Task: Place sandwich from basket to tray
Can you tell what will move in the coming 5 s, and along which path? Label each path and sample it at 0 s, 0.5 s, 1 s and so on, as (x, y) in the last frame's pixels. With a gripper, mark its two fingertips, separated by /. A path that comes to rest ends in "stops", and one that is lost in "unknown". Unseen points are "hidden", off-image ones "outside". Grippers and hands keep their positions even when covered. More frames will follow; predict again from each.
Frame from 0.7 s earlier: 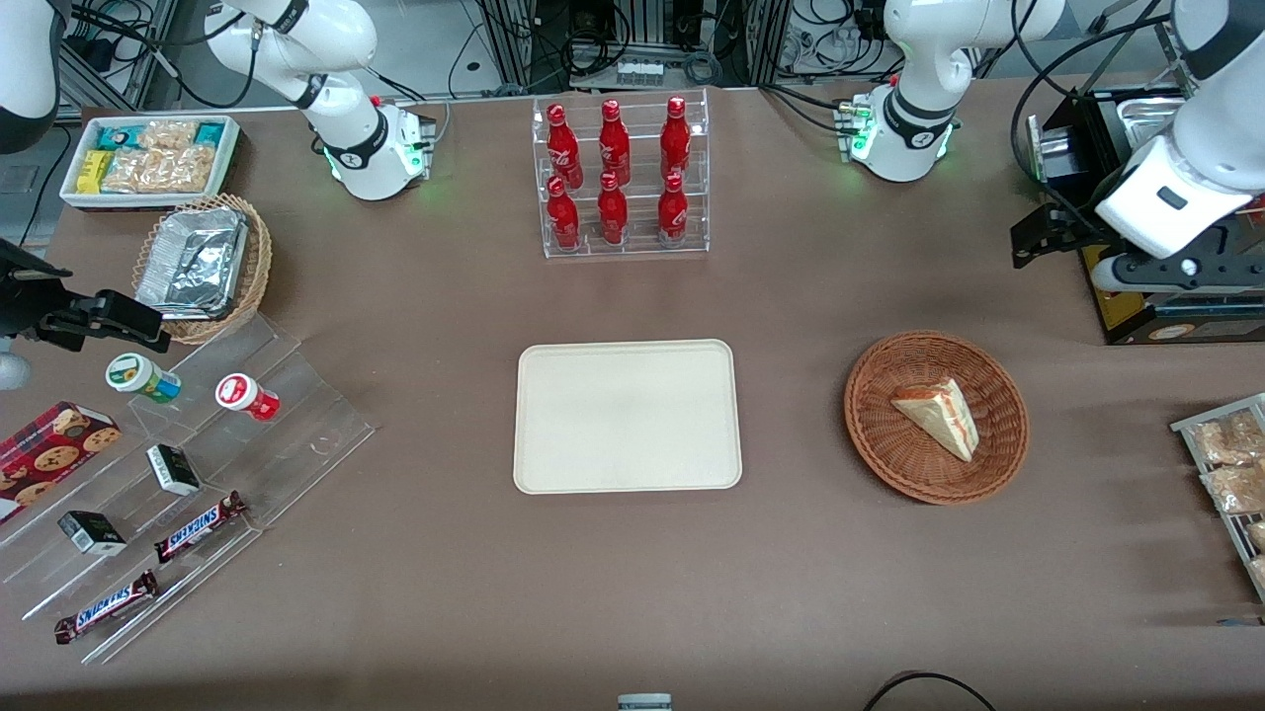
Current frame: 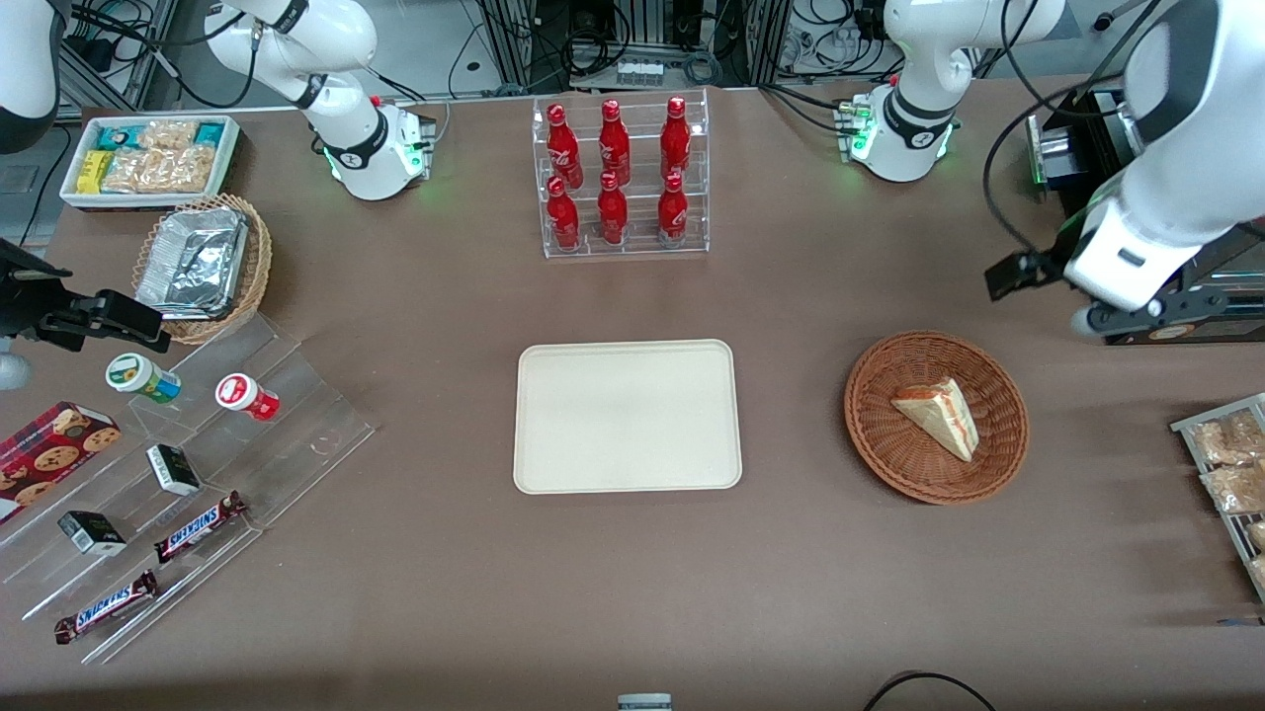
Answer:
triangular sandwich: (943, 415) (943, 415) (943, 415) (943, 415) (943, 415) (945, 403) (947, 388) (838, 371) (725, 381) (652, 397) (632, 407)
gripper: (996, 293)/(1068, 281) (963, 349)/(1017, 323) (948, 376)/(994, 347) (933, 407)/(975, 378) (921, 416)/(958, 388) (930, 412)/(946, 399) (944, 370)/(953, 365) (826, 339)/(836, 336) (713, 343)/(723, 342) (630, 365)/(639, 365) (620, 385)/(629, 385)

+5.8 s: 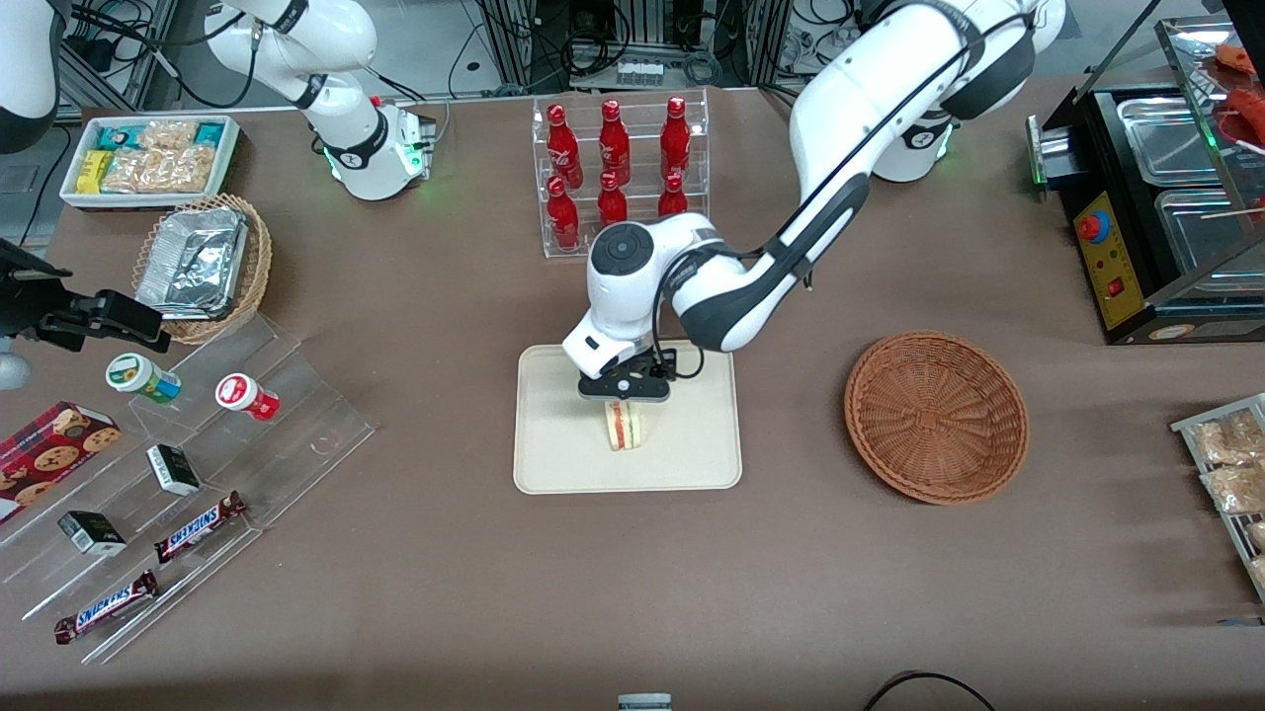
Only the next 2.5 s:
gripper: (605, 386)/(655, 387) (676, 371)/(740, 358) (749, 360)/(818, 340) (871, 331)/(949, 316) (1044, 277)/(1133, 274) (1072, 270)/(1162, 269)

